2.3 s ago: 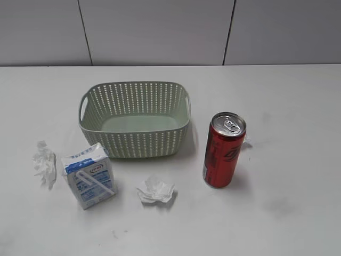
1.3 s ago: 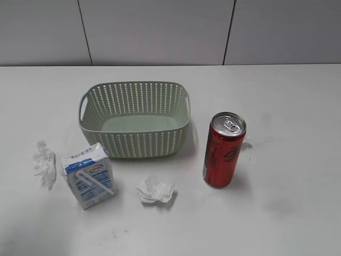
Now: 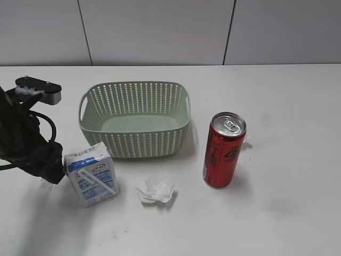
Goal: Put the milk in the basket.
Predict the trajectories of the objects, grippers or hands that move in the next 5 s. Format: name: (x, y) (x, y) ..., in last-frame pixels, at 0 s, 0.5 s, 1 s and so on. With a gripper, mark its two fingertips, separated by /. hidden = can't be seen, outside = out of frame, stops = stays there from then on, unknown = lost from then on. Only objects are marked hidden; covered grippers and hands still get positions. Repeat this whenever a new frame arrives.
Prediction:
robot's left gripper: (33, 168)/(58, 182) (44, 177)/(55, 184) (51, 178)/(51, 178) (38, 171)/(63, 186) (24, 167)/(52, 184) outside/(26, 162) outside outside stops

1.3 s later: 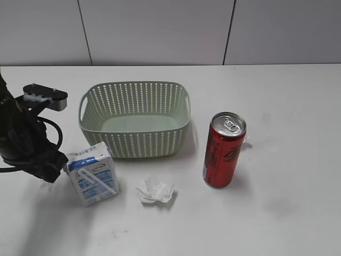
robot's left gripper: (46, 176)/(55, 181) (32, 174)/(59, 190) (10, 158)/(39, 175) outside outside outside stops

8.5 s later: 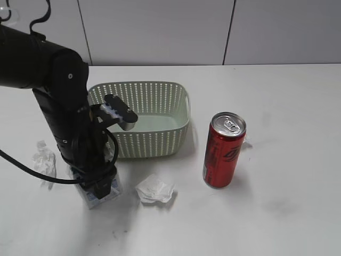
blue and white milk carton: (95, 176) (93, 174) (103, 121) (111, 80) (115, 83) (125, 102) (127, 108) stops
pale green plastic basket: (135, 119) (135, 119) (138, 114) stops
robot's left gripper: (90, 169)/(103, 196) (88, 179)/(95, 194) (95, 133)/(104, 146) (108, 63)/(120, 75) (110, 86)/(121, 98) (123, 108)/(132, 119) (123, 106)/(141, 124) (113, 67)/(135, 86) (75, 44)/(103, 64) (15, 12)/(50, 22) outside

